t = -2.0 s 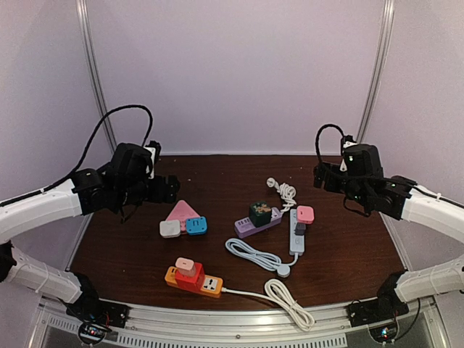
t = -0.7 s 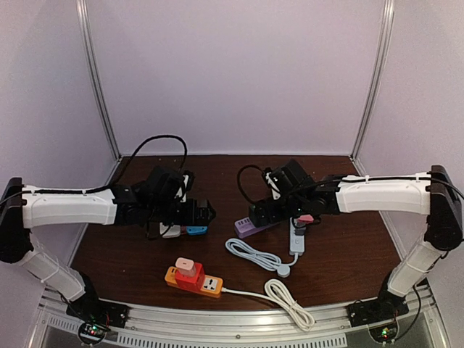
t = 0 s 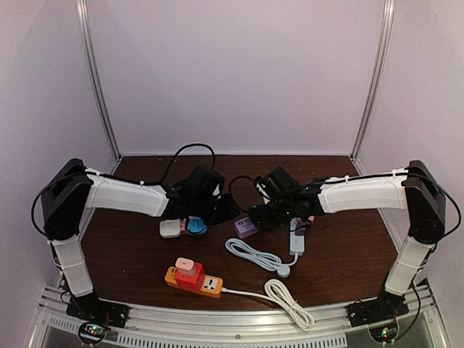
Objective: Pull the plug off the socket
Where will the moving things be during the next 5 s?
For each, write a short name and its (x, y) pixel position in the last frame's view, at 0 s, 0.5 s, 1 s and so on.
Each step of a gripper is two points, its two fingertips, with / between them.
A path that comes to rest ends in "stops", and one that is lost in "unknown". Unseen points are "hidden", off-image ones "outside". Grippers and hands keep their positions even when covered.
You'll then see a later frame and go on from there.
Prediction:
dark green cube adapter: (260, 214) (260, 214) (260, 214) (260, 214) (260, 214) (261, 213) (261, 212) (261, 207) (268, 193) (291, 172) (311, 174)
robot's left gripper: (236, 214)/(239, 213) (245, 217)/(246, 216) (246, 224)/(246, 223) (249, 224)/(249, 224) (249, 224)/(249, 224) (249, 224)/(249, 224) (249, 224)/(249, 224) (249, 224)/(249, 224) (250, 224)/(250, 224) (247, 209)/(248, 209) (214, 190)/(215, 190)
robot's right gripper: (253, 221)/(272, 213) (251, 219)/(269, 210) (251, 218)/(267, 211) (252, 217)/(267, 211) (253, 216)/(269, 210) (257, 214)/(273, 209) (255, 214)/(271, 209) (254, 210)/(270, 204) (257, 199)/(274, 195) (287, 171)/(303, 172) (313, 168)/(324, 175)

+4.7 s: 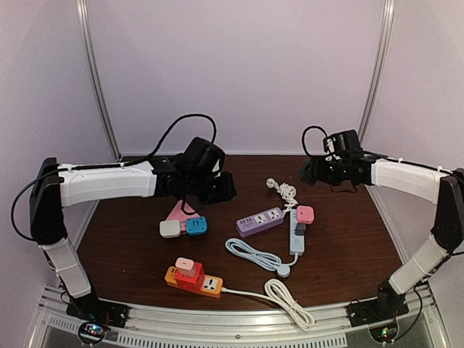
dark green cube adapter: (308, 173) (314, 175) (312, 178) (316, 179) (321, 179) (326, 181) stops
pink square plug: (305, 215) (305, 215) (305, 215) (305, 215) (305, 215) (305, 215) (305, 215) hidden hidden (293, 211) (294, 210)
robot's left gripper: (234, 194)/(235, 194) (206, 191)/(207, 190) (206, 194)/(208, 194) (208, 197)/(210, 197) (216, 193)/(218, 192) (218, 192)/(220, 192) (221, 199)/(223, 199) (224, 211)/(226, 211) (228, 215)/(230, 214) (249, 227)/(251, 226) (264, 227)/(266, 226)
robot's right gripper: (304, 170)/(318, 174) (314, 170)/(323, 179) (312, 172)/(318, 183) (319, 171)/(326, 183) (321, 171)/(332, 186) (327, 173)/(339, 184) (308, 182)/(323, 190) (296, 215)/(313, 217) (294, 228)/(304, 227) (289, 229)/(297, 228) (290, 228)/(298, 225)

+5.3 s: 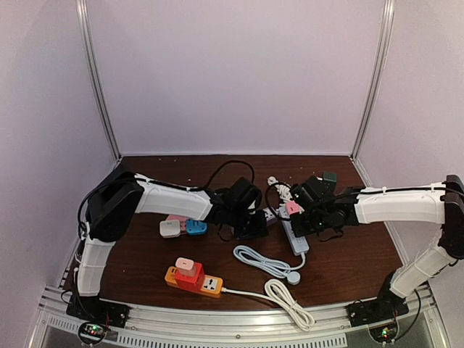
purple power strip: (255, 221) (248, 210) (239, 196) stops
light blue power strip: (294, 231) (288, 235) (280, 238) stops
small dark grey plug: (297, 229) (293, 232) (285, 233) (279, 231) (278, 231) (279, 231) stops
pink square plug: (294, 209) (288, 213) (278, 216) (273, 214) (273, 214) (273, 214) (273, 214) (273, 214) (274, 214) (276, 214) (279, 214)
robot's left gripper: (265, 234)/(267, 234) (248, 220)/(250, 220) (244, 203)/(246, 202) (258, 219)/(259, 218) (268, 222)/(269, 221) (271, 224)/(271, 224) (272, 228)/(272, 228) (272, 229)/(272, 229) (271, 229)/(271, 229) (274, 229)/(274, 229) (276, 230)/(276, 230)
robot's right gripper: (292, 226)/(300, 224) (289, 230)/(297, 227) (277, 231)/(284, 228) (270, 229)/(280, 226) (270, 227)/(280, 224) (273, 229)/(282, 226) (274, 230)/(282, 227) (274, 231)/(282, 228) (274, 231)/(281, 228) (275, 230)/(282, 228) (278, 230)/(285, 227)

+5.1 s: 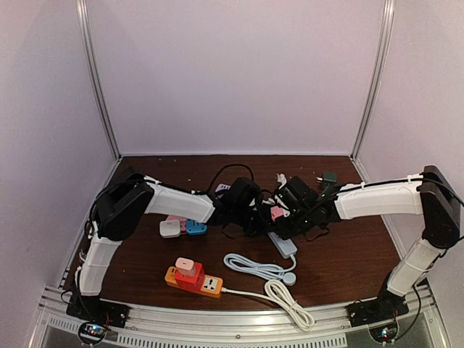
small dark grey plug: (282, 231) (282, 231) (282, 231) (282, 230) (282, 224) (286, 216) (306, 200) (320, 189) (317, 190) (316, 193) (315, 197)
robot's left gripper: (276, 230)/(276, 230) (276, 231)/(276, 231) (276, 232)/(276, 232) (276, 232)/(276, 232) (276, 232)/(276, 232) (276, 232)/(276, 232) (272, 230)/(272, 230) (254, 212)/(254, 212) (247, 211)/(247, 211) (245, 214)/(245, 214) (245, 215)/(245, 215)
robot's right gripper: (278, 230)/(286, 227) (279, 230)/(286, 227) (279, 230)/(286, 227) (279, 230)/(287, 227) (279, 225)/(287, 223) (278, 215)/(286, 213) (306, 194)/(313, 194) (319, 185)/(325, 188) (316, 187)/(321, 190) (316, 188)/(322, 192) (318, 190)/(324, 194)

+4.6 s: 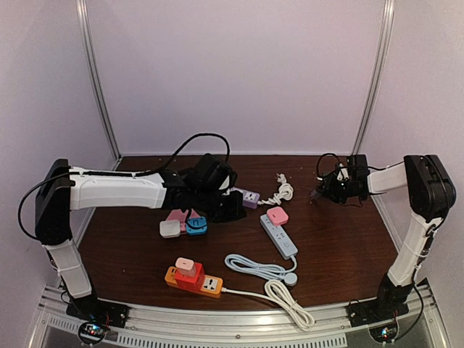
robot's left gripper: (245, 215)/(245, 215) (245, 214)/(245, 214) (248, 214)/(248, 214) (250, 215)/(250, 215) (250, 217)/(250, 217) (251, 219)/(251, 219) (251, 221)/(251, 221) (257, 227)/(257, 227) (267, 222)/(267, 222) stops
robot's right gripper: (317, 188)/(323, 193) (318, 191)/(325, 195) (302, 195)/(311, 200) (284, 208)/(294, 213) (275, 215)/(285, 220) (276, 214)/(283, 218) (275, 213)/(282, 216) (275, 214)/(279, 216) stops

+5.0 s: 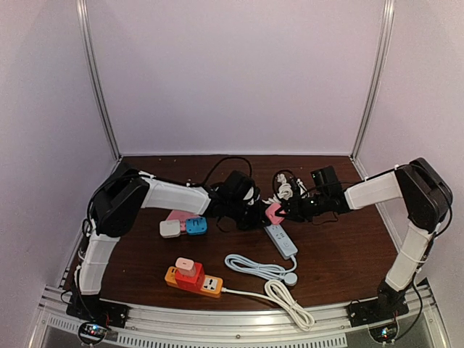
pink square plug: (276, 213) (276, 213) (276, 213) (276, 213) (276, 213) (277, 211) (285, 198) (320, 199) (345, 209) (344, 212) (342, 213)
robot's left gripper: (269, 224)/(269, 224) (269, 224)/(269, 224) (269, 224)/(269, 224) (269, 224)/(269, 224) (269, 224)/(269, 224) (270, 223)/(270, 223) (272, 222)/(272, 222) (264, 212)/(264, 212) (235, 197)/(235, 197) (219, 201)/(219, 201) (217, 204)/(217, 204)
robot's right gripper: (275, 214)/(278, 215) (276, 214)/(278, 215) (276, 213)/(278, 215) (276, 213)/(278, 215) (276, 213)/(278, 215) (277, 212)/(279, 214) (280, 198)/(282, 200) (323, 195)/(327, 196) (343, 207)/(347, 207) (339, 209)/(347, 209) (330, 211)/(345, 211)

